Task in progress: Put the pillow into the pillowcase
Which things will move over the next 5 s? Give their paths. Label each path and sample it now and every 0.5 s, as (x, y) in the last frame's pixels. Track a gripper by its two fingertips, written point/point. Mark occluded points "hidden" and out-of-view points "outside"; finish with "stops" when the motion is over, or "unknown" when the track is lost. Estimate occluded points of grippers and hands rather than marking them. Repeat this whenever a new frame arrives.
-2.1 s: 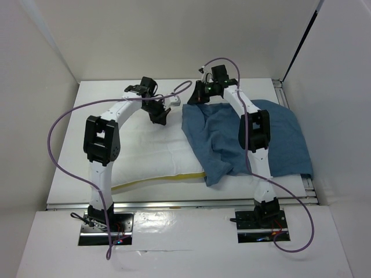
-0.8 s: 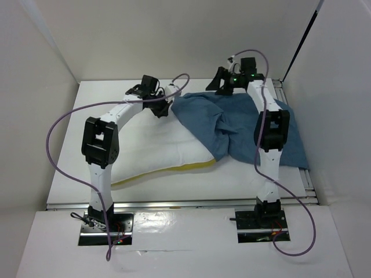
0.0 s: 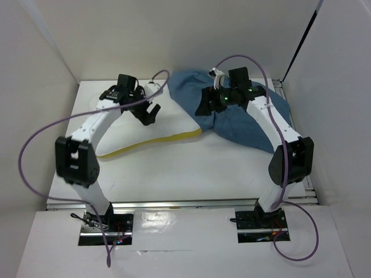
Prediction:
white pillow with yellow edge: (144, 115) (144, 114) (143, 114) (143, 114) (144, 110) (145, 105) (146, 104) (145, 105) (145, 106) (147, 107) (146, 110)
blue pillowcase: (232, 107) (232, 107) (232, 107) (232, 107) (233, 105) (236, 106) (241, 107) (241, 107) (241, 107) (241, 111) (238, 112)
robot's left gripper: (144, 109)/(155, 122) (155, 144)/(157, 162) (161, 133)/(164, 149) (164, 132)/(167, 144) (167, 123)/(167, 123) (162, 112)/(162, 112) (162, 102)/(162, 102) (162, 105)/(162, 105) (161, 104)/(161, 104) (164, 104)/(164, 104) (166, 121)/(166, 121)
robot's right gripper: (196, 113)/(207, 110) (203, 124)/(215, 122) (200, 125)/(212, 125) (200, 125)/(212, 125) (201, 126)/(212, 126) (200, 117)/(211, 116) (191, 116)/(201, 113) (197, 110)/(200, 109) (187, 106)/(187, 106) (172, 117)/(172, 117) (189, 97)/(196, 96)

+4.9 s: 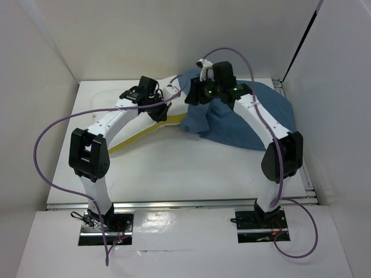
white pillow with yellow edge: (146, 110) (145, 110) (144, 111) (143, 115) (144, 125) (144, 135) (144, 137) stops
blue pillowcase: (238, 112) (238, 113) (239, 113) (239, 115) (237, 121) (234, 129) stops
robot's left gripper: (165, 119)/(165, 119) (165, 118)/(165, 118) (164, 119)/(164, 119) (168, 120)/(168, 120) (164, 134)/(164, 134) (164, 147)/(168, 157) (158, 107)/(170, 122) (147, 93)/(160, 100) (153, 104)/(162, 111) (155, 112)/(161, 117) (158, 116)/(158, 116)
robot's right gripper: (185, 102)/(191, 100) (189, 100)/(195, 99) (187, 97)/(187, 97) (167, 109)/(167, 109) (186, 93)/(194, 94) (188, 81)/(196, 81) (176, 113)/(190, 106) (182, 104)/(196, 97) (185, 103)/(198, 97) (185, 106)/(198, 100) (188, 101)/(200, 98)

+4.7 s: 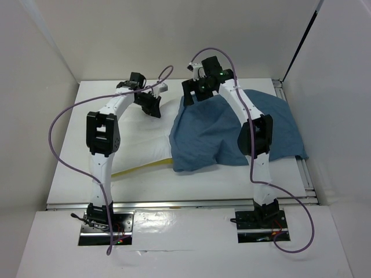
white pillow with yellow edge: (144, 136) (143, 139) (141, 142) (142, 140) (142, 140) (143, 140) (147, 138) (154, 136) (156, 138) (157, 139) (159, 141)
robot's left gripper: (160, 117)/(160, 117) (153, 117)/(153, 117) (158, 114)/(158, 114) (161, 112)/(161, 112) (160, 112)/(160, 112) (161, 112)/(161, 112) (167, 111)/(167, 111) (176, 109)/(176, 109) (177, 110)/(177, 110) (168, 105)/(175, 117) (139, 102)/(152, 114)
robot's right gripper: (185, 105)/(198, 101) (194, 94)/(205, 94) (185, 90)/(193, 89) (182, 94)/(191, 92) (188, 93)/(190, 93) (185, 92)/(185, 92) (168, 92)/(168, 92) (151, 94)/(151, 94) (145, 97)/(145, 97) (150, 100)/(150, 100) (160, 94)/(160, 94)

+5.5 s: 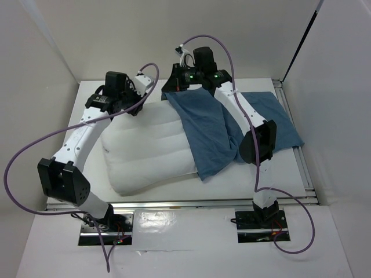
white pillow with yellow edge: (160, 142) (159, 142) (159, 142) (161, 139) (163, 135) (165, 137) (167, 139) (164, 136) (162, 133) (161, 131) (163, 127)
blue pillowcase: (232, 126) (232, 126) (232, 126) (231, 125) (229, 123) (231, 123) (233, 123) (231, 120) (229, 117) (227, 115) (230, 110)
robot's left gripper: (136, 103)/(142, 108) (144, 106)/(147, 109) (143, 107)/(150, 113) (150, 110)/(150, 110) (155, 104)/(155, 104) (158, 103)/(158, 103) (154, 108)/(154, 108) (132, 102)/(144, 106) (150, 133)/(158, 149) (152, 148)/(157, 164) (160, 149)/(160, 150)
robot's right gripper: (162, 90)/(162, 90) (161, 88)/(161, 88) (161, 88)/(161, 88) (158, 90)/(158, 90) (149, 92)/(149, 92) (147, 88)/(150, 88) (160, 83)/(169, 81) (181, 95)/(190, 89) (195, 124)/(205, 120) (197, 129)/(208, 125) (194, 145)/(204, 138)

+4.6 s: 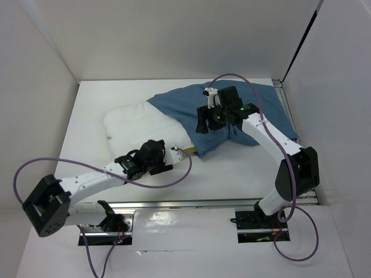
white pillow with yellow edge: (161, 131) (164, 126) (164, 126) (164, 126) (165, 119) (166, 114) (171, 114) (174, 114) (173, 120) (169, 131) (168, 137)
blue pillowcase: (227, 115) (231, 109) (231, 109) (231, 109) (233, 106) (233, 104) (235, 107) (237, 109) (236, 115) (233, 124) (232, 127)
robot's left gripper: (154, 148)/(160, 163) (161, 147)/(161, 147) (160, 142)/(160, 142) (160, 142)/(160, 142) (164, 127)/(164, 127) (164, 117)/(164, 117) (170, 117)/(170, 117) (174, 119)/(174, 119) (160, 127)/(165, 126) (135, 111)/(150, 113) (121, 123)/(136, 125)
robot's right gripper: (197, 131)/(208, 127) (195, 150)/(205, 142) (204, 148)/(216, 140) (205, 141)/(207, 139) (180, 116)/(180, 116) (172, 121)/(172, 121) (169, 128)/(169, 128) (161, 127)/(161, 127) (171, 137)/(171, 137) (183, 145)/(183, 145) (186, 143)/(186, 143)

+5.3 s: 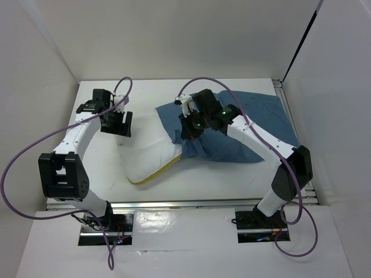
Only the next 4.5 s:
white pillow with yellow edge: (168, 137) (167, 132) (166, 127) (167, 121) (175, 114) (183, 108) (187, 109) (190, 115) (187, 132) (184, 141)
blue pillowcase: (231, 126) (230, 126) (230, 122) (230, 118) (234, 113) (238, 110) (237, 115) (238, 125) (232, 138) (228, 143)
robot's left gripper: (116, 133)/(131, 135) (125, 137)/(138, 143) (122, 142)/(132, 157) (128, 145)/(136, 160) (144, 143)/(144, 143) (155, 128)/(155, 128) (160, 121)/(160, 121) (160, 122)/(160, 122) (147, 148)/(147, 148) (129, 150)/(136, 160)
robot's right gripper: (183, 136)/(183, 136) (180, 134)/(180, 134) (178, 129)/(178, 129) (177, 122)/(177, 122) (179, 123)/(179, 123) (176, 121)/(176, 121) (159, 122)/(159, 122) (155, 131)/(159, 127) (170, 105)/(183, 97) (166, 97)/(176, 94)

